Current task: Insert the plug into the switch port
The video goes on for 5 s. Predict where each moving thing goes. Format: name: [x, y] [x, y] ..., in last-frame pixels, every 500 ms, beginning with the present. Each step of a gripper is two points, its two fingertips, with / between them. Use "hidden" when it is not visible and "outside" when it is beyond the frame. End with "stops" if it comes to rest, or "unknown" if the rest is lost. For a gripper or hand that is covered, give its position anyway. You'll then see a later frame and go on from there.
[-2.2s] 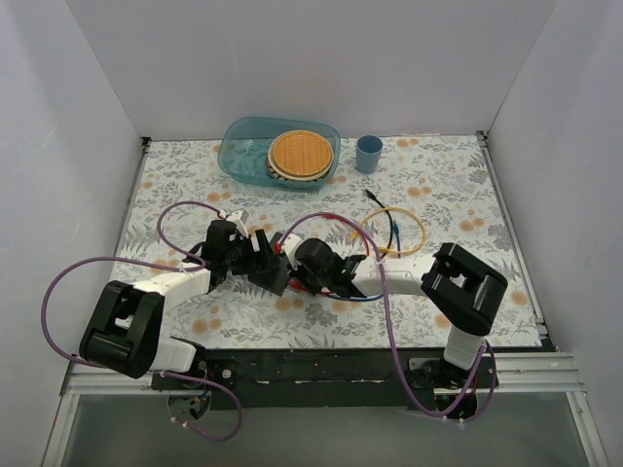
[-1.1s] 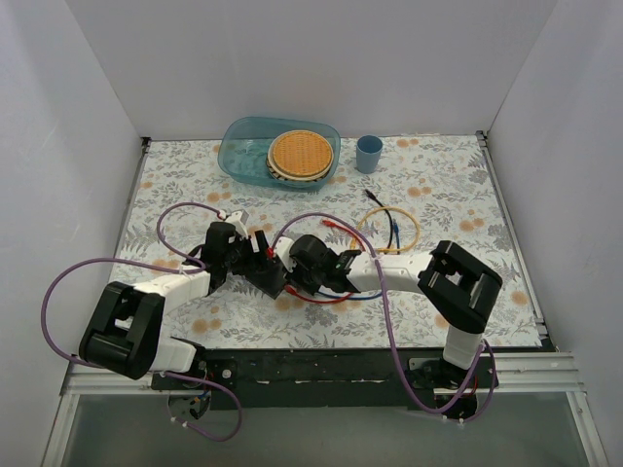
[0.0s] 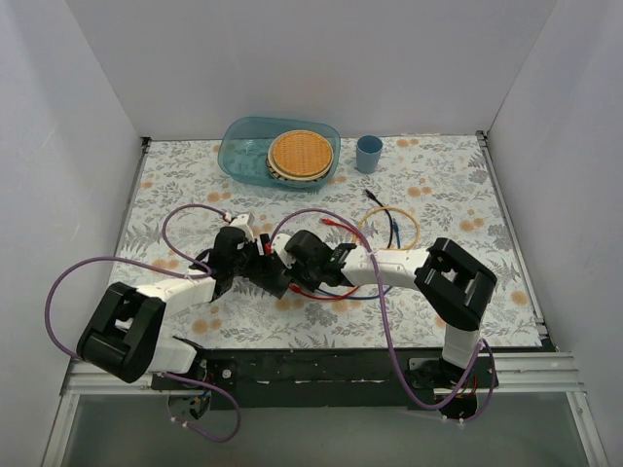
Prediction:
robot's left gripper: [262, 265]/[282, 263] [252, 274]/[277, 268] [247, 262]/[278, 253] [248, 261]/[278, 253] [251, 262]/[281, 255] [256, 263]/[286, 256] [260, 260]/[290, 254] stops
robot's right gripper: [301, 281]/[301, 281] [297, 283]/[298, 281] [290, 271]/[307, 247] [314, 244]/[333, 229] [314, 249]/[331, 236] [317, 251]/[334, 238] [316, 252]/[333, 239] [315, 248]/[333, 236] [316, 261]/[329, 251] [320, 254]/[322, 253] [322, 255]/[322, 255]

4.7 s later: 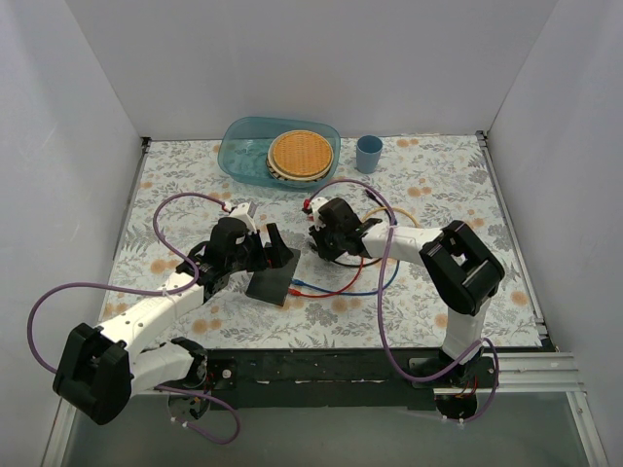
black network cable: [364, 239] [364, 242] [358, 244] [354, 245] [349, 247] [344, 249] [337, 252] stops
yellow network cable: [388, 231] [387, 231] [382, 233] [375, 235] [370, 237] [368, 238] [363, 240] stops
robot's left gripper: [263, 257]/[292, 253] [263, 257]/[292, 253] [274, 255]/[300, 251] [290, 251]/[305, 248] [299, 249]/[304, 249] [300, 250]/[303, 250] [292, 253]/[294, 254] [297, 253]/[298, 255] stops
robot's right gripper: [320, 254]/[323, 253] [323, 255]/[323, 255] [318, 259]/[318, 259] [315, 263]/[315, 263] [314, 264]/[314, 264] [312, 270]/[316, 264] [309, 267]/[314, 253] [304, 268]/[304, 254] [300, 265]/[300, 256] [300, 265]/[299, 259] [301, 266]/[301, 266]

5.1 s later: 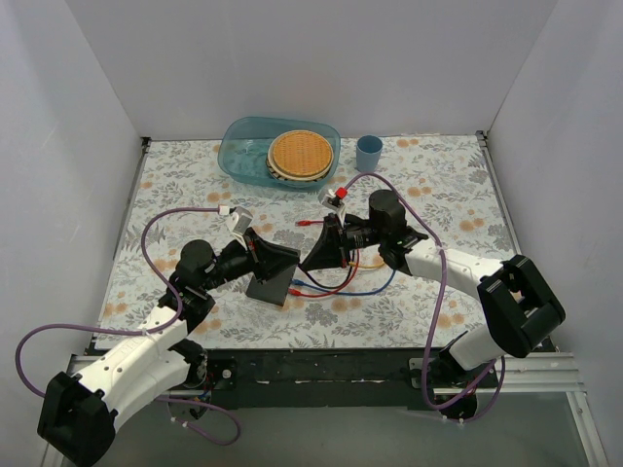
black network cable: [334, 254] [334, 254] [334, 254] [335, 255] [345, 251] [349, 250] [349, 251] [347, 252] stops
robot's left gripper: [298, 254]/[299, 256] [297, 253]/[299, 255] [298, 254]/[299, 255] [283, 241]/[302, 253] [275, 243]/[298, 248] [262, 247]/[289, 244] [250, 257]/[280, 248] [251, 261]/[270, 253] [255, 266]/[272, 259] stops
robot's right gripper: [302, 266]/[302, 266] [303, 270]/[301, 264] [299, 270]/[299, 269] [299, 266]/[299, 266] [312, 262]/[312, 262] [321, 263]/[321, 263] [324, 269]/[324, 269] [314, 271]/[314, 271] [311, 277]/[311, 277] stops

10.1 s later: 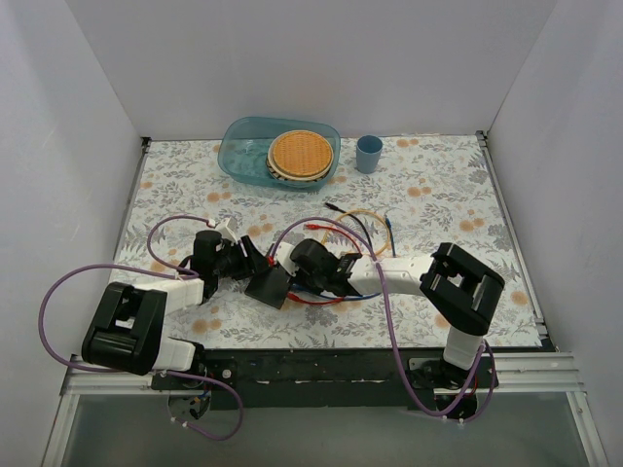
yellow network cable: [357, 233] [357, 233] [357, 233] [355, 234] [355, 234] [354, 234] [354, 234] [354, 234] [354, 234] [340, 212] [353, 124]
robot's left gripper: [261, 267]/[272, 263] [262, 267]/[272, 263] [266, 266]/[277, 264] [254, 270]/[275, 264] [248, 260]/[275, 251] [248, 259]/[276, 252] [280, 232]/[304, 233] [304, 247]/[321, 252] [316, 244]/[319, 245] [298, 220]/[301, 221] [293, 145]/[297, 145]
robot's right gripper: [306, 280]/[306, 280] [305, 281]/[305, 281] [307, 279]/[307, 279] [294, 280]/[297, 273] [300, 255]/[313, 235] [325, 249]/[339, 234] [344, 233]/[363, 224] [356, 236]/[375, 228] [358, 237]/[378, 230] [354, 232]/[373, 222] [358, 228]/[377, 217]

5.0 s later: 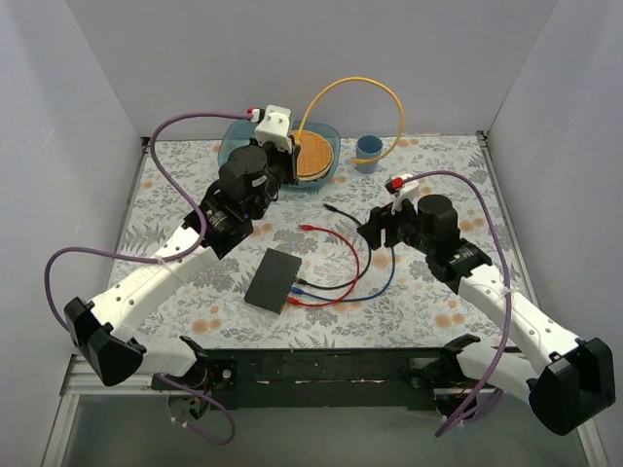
yellow network cable: [354, 118] [335, 210] [370, 239] [369, 254] [376, 262] [371, 271] [362, 281] [354, 287] [352, 293] [348, 297] [343, 301]
robot's left gripper: [295, 145]/[298, 146] [295, 222]/[298, 224] [314, 228]/[316, 231] [319, 240]/[321, 243] [324, 243]/[325, 246] [320, 245]/[321, 247] [316, 247]/[318, 250] [297, 211]/[322, 234] [266, 221]/[301, 229] [246, 244]/[277, 239] [251, 257]/[274, 250]
robot's right gripper: [358, 228]/[377, 217] [346, 235]/[361, 213] [337, 238]/[349, 212] [331, 240]/[340, 213] [325, 245]/[331, 224] [322, 247]/[324, 237] [320, 247]/[321, 245] [324, 247]/[325, 245] [330, 253]/[331, 251] [327, 260]/[329, 259] [321, 266]/[323, 264]

